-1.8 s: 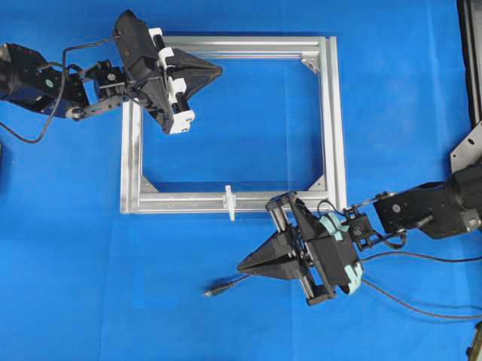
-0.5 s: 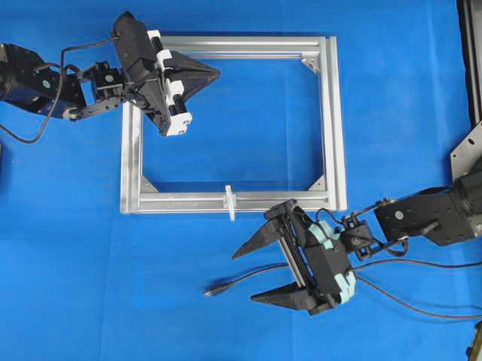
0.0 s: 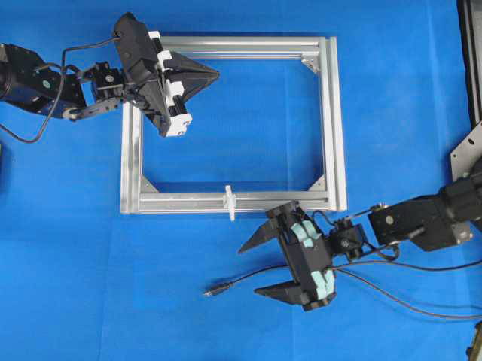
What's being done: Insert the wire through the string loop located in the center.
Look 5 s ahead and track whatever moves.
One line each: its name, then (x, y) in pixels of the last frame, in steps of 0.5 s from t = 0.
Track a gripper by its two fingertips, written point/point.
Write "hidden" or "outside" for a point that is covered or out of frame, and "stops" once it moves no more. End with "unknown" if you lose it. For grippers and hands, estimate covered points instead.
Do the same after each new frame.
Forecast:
black wire with plug: (343, 274) (343, 274) (343, 273) (342, 272) (342, 269) (343, 267) (343, 267) (343, 267) (343, 267) (358, 257) (373, 245)
robot's left gripper: (218, 74)/(219, 77) (218, 74)/(219, 77) (219, 78)/(220, 81) (218, 80)/(219, 83) (217, 82)/(218, 85) (216, 84)/(217, 87) (217, 86)/(218, 89) (217, 87)/(218, 90) (217, 88)/(218, 91) (217, 90)/(218, 94) (215, 94)/(216, 98)
robot's right gripper: (254, 297)/(240, 253) (252, 297)/(241, 259) (243, 280)/(243, 278) (243, 280)/(243, 278) (247, 279)/(247, 278) (251, 279)/(250, 277) (251, 278)/(251, 277) (251, 278)/(251, 277) (251, 278)/(250, 277) (259, 275)/(259, 273) (304, 253)/(303, 252)

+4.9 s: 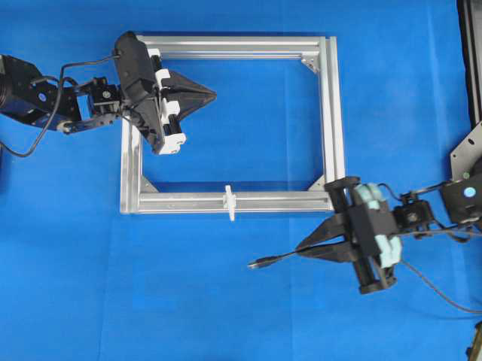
black wire with plug: (374, 247) (372, 236) (370, 224) (368, 212) (368, 212) (368, 212) (367, 212) (367, 211) (355, 215) (342, 223) (338, 227)
robot's right gripper: (299, 255)/(299, 254) (299, 245)/(298, 243) (283, 199)/(283, 197) (284, 196)/(284, 195) (284, 196)/(284, 195) (284, 196)/(284, 195) (284, 196)/(284, 195) (284, 196)/(284, 194) (269, 198)/(269, 197) (235, 202)/(235, 201) (232, 202)/(232, 201)

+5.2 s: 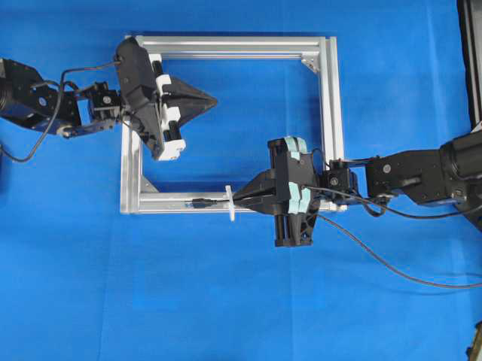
robot's left gripper: (215, 101)/(216, 104) (217, 163)/(217, 166) (214, 212)/(213, 216) (215, 212)/(214, 216) (215, 191)/(212, 234) (214, 189)/(212, 238) (215, 191)/(212, 240) stops

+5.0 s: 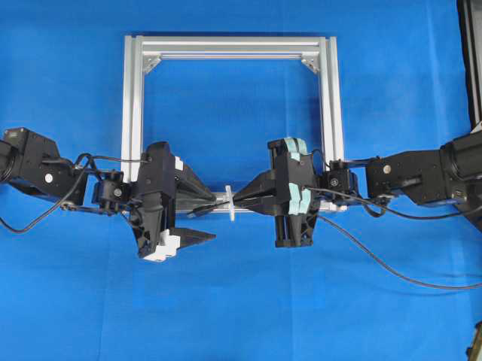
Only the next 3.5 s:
black wire with plug: (337, 227) (337, 227) (337, 226) (337, 226) (337, 227) (335, 225) (309, 233) (285, 246)
robot's left gripper: (215, 193)/(213, 242) (214, 200)/(212, 233) (214, 208)/(214, 214) (215, 207)/(215, 213) (215, 207)/(215, 213) (213, 207)/(213, 212) (170, 198)/(170, 204) (119, 198)/(119, 203)
robot's right gripper: (232, 203)/(232, 202) (232, 203)/(232, 202) (232, 203)/(232, 202) (232, 204)/(232, 202) (232, 216)/(232, 191) (234, 228)/(235, 180) (254, 227)/(253, 178) (255, 227)/(254, 177)

